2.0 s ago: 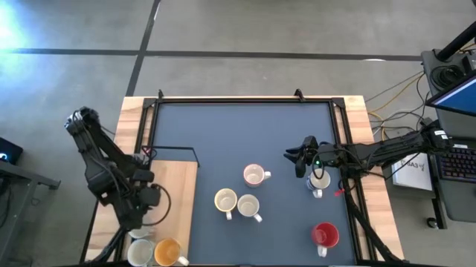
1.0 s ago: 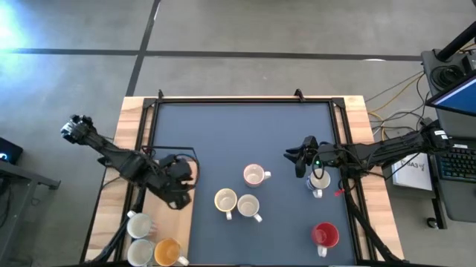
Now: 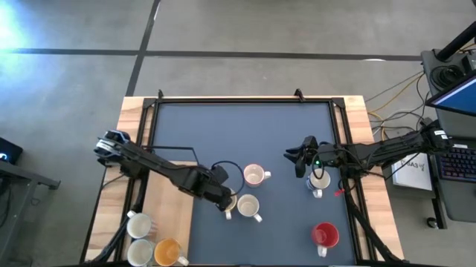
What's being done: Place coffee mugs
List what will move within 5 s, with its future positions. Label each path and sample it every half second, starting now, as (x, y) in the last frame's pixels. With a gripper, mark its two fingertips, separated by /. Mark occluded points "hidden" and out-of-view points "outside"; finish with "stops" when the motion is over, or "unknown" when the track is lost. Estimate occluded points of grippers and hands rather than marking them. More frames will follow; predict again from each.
pale yellow mug: (226, 202) (225, 202) (216, 200) (193, 200) (176, 201) (174, 200) (173, 198) (173, 196) (173, 196) (175, 199) (172, 206)
robot's left gripper: (218, 185)/(222, 191) (220, 192)/(220, 192) (211, 191)/(211, 191) (183, 193)/(183, 193) (167, 195)/(168, 195) (163, 193)/(167, 196) (164, 185)/(168, 189) (168, 181)/(171, 186) (172, 185)/(174, 188) (171, 194)/(171, 194) (166, 201)/(167, 201)

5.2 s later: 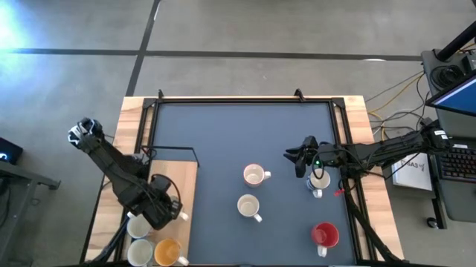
pale yellow mug: (170, 210) (168, 222) stops
robot's left gripper: (164, 204)/(165, 204) (162, 216)/(163, 216) (161, 217)/(162, 217) (165, 217)/(166, 218) (166, 218)/(167, 219) (164, 213)/(167, 217) (169, 204)/(173, 209) (188, 191)/(192, 196) (214, 178)/(219, 183) (228, 189)/(233, 194) (236, 197)/(240, 203)

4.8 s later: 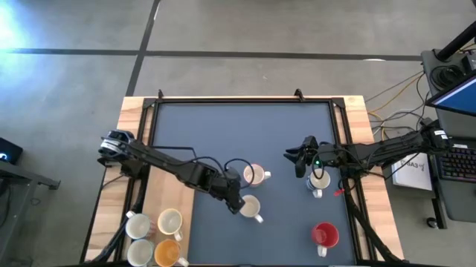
white mug: (250, 207) (252, 210) (252, 211) (247, 207) (237, 197) (215, 191) (186, 189) (164, 186) (149, 186) (145, 189) (147, 193)
robot's left gripper: (235, 195)/(239, 200) (239, 200)/(243, 205) (241, 202)/(245, 207) (246, 203)/(247, 205) (238, 190)/(238, 190) (213, 178)/(213, 178) (184, 177)/(184, 177) (162, 175)/(162, 175) (153, 172)/(152, 173) (154, 179)/(153, 179) (155, 188)/(154, 188)

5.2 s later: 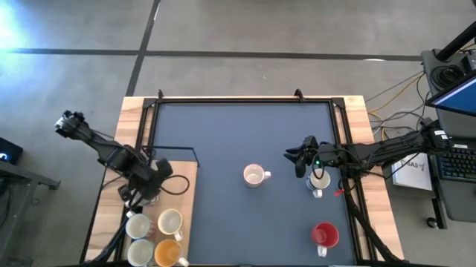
robot's left gripper: (155, 190)/(154, 190) (155, 196)/(154, 197) (156, 198)/(156, 198) (157, 197)/(155, 198) (156, 198)/(154, 199) (156, 199)/(154, 201) (158, 200)/(156, 201) (155, 199)/(153, 201) (170, 188)/(168, 189) (186, 173)/(186, 176) (201, 184)/(200, 186)

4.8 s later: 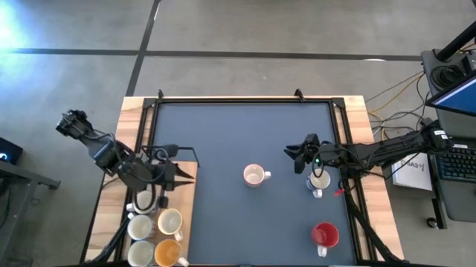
pink-rimmed mug: (255, 176) (255, 176) (255, 176) (255, 176) (255, 176) (248, 180) (231, 189) (213, 194) (207, 196) stops
robot's left gripper: (194, 179)/(193, 181) (208, 189)/(207, 192) (203, 190)/(203, 192) (186, 188)/(185, 191) (176, 188)/(175, 190) (169, 186)/(168, 188) (158, 174)/(157, 176) (153, 165)/(153, 167) (150, 158)/(149, 160) stops
robot's right gripper: (284, 149)/(285, 147) (283, 143)/(284, 142) (272, 153)/(275, 152) (258, 163)/(262, 160) (253, 170)/(257, 167) (249, 173)/(249, 173) (237, 177)/(237, 177) (220, 184)/(220, 184) (212, 186)/(212, 186) stops

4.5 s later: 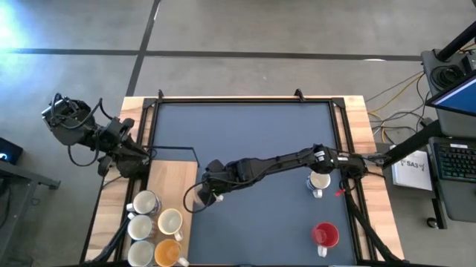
blue-patterned white mug: (318, 182) (318, 182) (318, 182) (318, 182) (318, 182) (318, 182) (318, 182) (318, 182) (296, 193) (274, 204) (254, 207)
robot's left gripper: (148, 156)/(148, 158) (148, 156)/(148, 158) (148, 156)/(147, 158) (146, 153)/(145, 155) (144, 148)/(144, 150) (148, 133)/(147, 135) (148, 129)/(148, 131) (148, 129)/(148, 131) (148, 129)/(147, 131) (147, 130)/(147, 132) (144, 132)/(144, 133)
robot's right gripper: (212, 185)/(212, 185) (213, 184)/(214, 184) (212, 183)/(215, 181) (224, 180)/(229, 176) (252, 178)/(256, 175) (296, 183)/(301, 180) (306, 185)/(311, 182) (305, 190)/(308, 188) (289, 199)/(289, 199) (266, 211)/(266, 211) (242, 217)/(242, 217)

